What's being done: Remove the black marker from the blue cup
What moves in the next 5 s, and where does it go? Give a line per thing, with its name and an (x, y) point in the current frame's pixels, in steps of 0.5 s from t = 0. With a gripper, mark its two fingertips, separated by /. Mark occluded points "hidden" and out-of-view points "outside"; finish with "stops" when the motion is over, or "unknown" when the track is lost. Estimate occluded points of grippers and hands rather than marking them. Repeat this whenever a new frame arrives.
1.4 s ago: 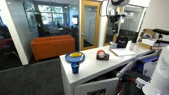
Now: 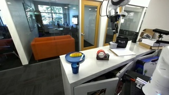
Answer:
gripper: (117, 33)/(115, 34) (117, 33)/(115, 34) (117, 33)/(115, 34) (110, 30)/(108, 31) (101, 29)/(98, 31) (94, 30)/(92, 32) (93, 40)/(91, 42) (89, 46)/(88, 50) (85, 50)/(86, 55) (85, 51)/(86, 56) (84, 52)/(84, 57)

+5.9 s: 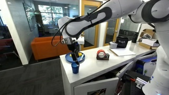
black marker: (77, 68) (77, 68) (77, 68) (77, 68) (77, 67) (77, 65) (79, 56) (84, 51) (83, 53) (84, 53) (87, 51)
gripper: (78, 57)/(77, 63) (78, 59)/(77, 64) (78, 60)/(77, 66) (78, 61)/(78, 66) (78, 63)/(78, 65) (78, 61)/(78, 62) (80, 51)/(79, 52) (84, 48)/(84, 49) (84, 53)/(83, 54) (84, 51)/(83, 52) (88, 49)/(86, 50)

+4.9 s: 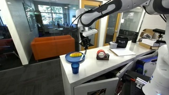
black marker: (86, 51) (89, 52) (90, 53) (92, 55) hidden hidden hidden (92, 61) (95, 60) stops
gripper: (87, 49)/(86, 49) (89, 51)/(88, 52) (91, 53)/(89, 54) (92, 55)/(91, 56) (93, 57)/(92, 58) (93, 58)/(92, 59) (92, 59)/(91, 60) (92, 58)/(89, 61) (90, 57)/(84, 61) (86, 56)/(81, 60) (94, 52)/(92, 54)

